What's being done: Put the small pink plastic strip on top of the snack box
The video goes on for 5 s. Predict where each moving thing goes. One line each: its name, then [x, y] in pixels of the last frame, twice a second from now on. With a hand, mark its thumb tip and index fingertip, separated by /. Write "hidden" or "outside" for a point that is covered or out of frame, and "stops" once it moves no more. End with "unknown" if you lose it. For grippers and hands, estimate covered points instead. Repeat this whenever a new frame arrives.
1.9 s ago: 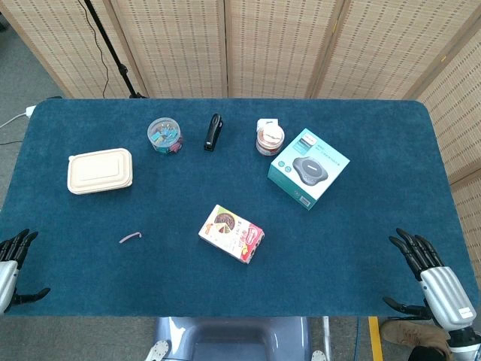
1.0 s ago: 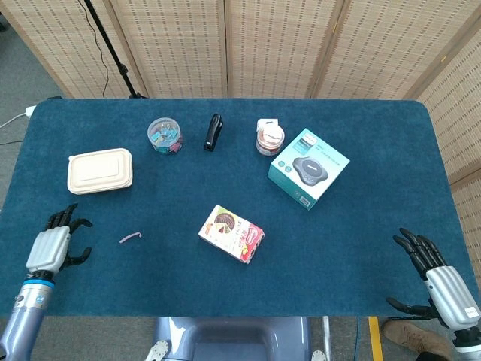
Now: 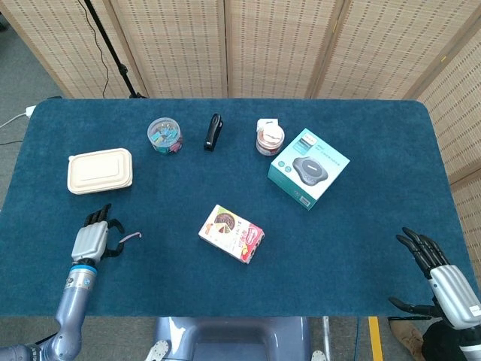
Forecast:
small pink plastic strip: [131, 236] [131, 236] [131, 236] [130, 238] [130, 235] [144, 218] [172, 208] [193, 213] [208, 220] [216, 223] [218, 223]
left robot hand: [123, 243]/[123, 232] [124, 241]/[125, 236] [124, 241]/[125, 237] [124, 241]/[124, 238] [124, 234]/[125, 231] [138, 216]/[139, 212] [167, 205]/[168, 202] [189, 209]/[190, 206] [205, 215]/[207, 212] [212, 218]/[214, 215] [214, 219]/[220, 210]

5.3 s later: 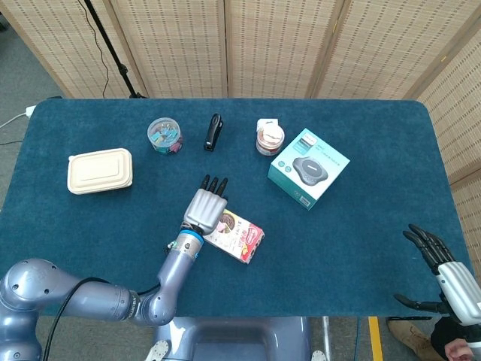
left robot hand: [214, 219]/[223, 207] [177, 216]/[187, 176] [123, 213]/[123, 155] [63, 248]/[47, 190] [57, 248]/[39, 189] [52, 249]/[31, 189] [51, 250]/[30, 190] [51, 251]/[31, 191] [51, 251]/[31, 192] [53, 252]/[34, 192] [55, 253]/[37, 193]
right robot hand: [394, 295]/[403, 232] [388, 294]/[391, 233] [379, 292]/[373, 234] [346, 277]/[316, 240] [284, 265]/[259, 241] [236, 242]/[223, 233] [221, 233]/[210, 224] [220, 230]/[210, 221] [220, 231]/[211, 225] [222, 230]/[214, 226] [224, 230]/[218, 228]

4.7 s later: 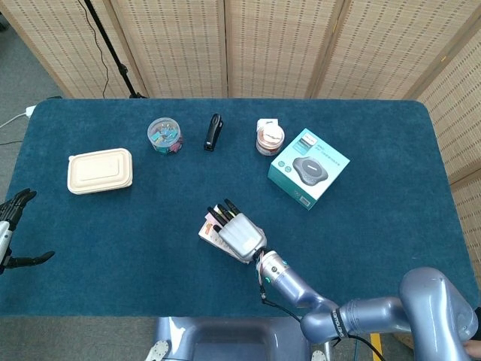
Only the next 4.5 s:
small pink plastic strip: [215, 222] [214, 225] [218, 227] [219, 229] stops
left robot hand: [54, 253]/[36, 193] [55, 253]/[37, 193] [56, 254]/[38, 194] [56, 255]/[38, 194] [55, 255]/[37, 195] [54, 256]/[36, 196] [53, 256]/[35, 196] [52, 256]/[34, 196] [51, 259]/[33, 198] [44, 272]/[23, 213]
right robot hand: [222, 230]/[216, 227] [224, 230]/[219, 228] [228, 231]/[224, 228] [229, 232]/[225, 229] [229, 233]/[224, 231] [229, 234]/[224, 231] [231, 233]/[227, 230] [234, 234]/[228, 229] [249, 235]/[227, 208] [309, 246]/[295, 199]

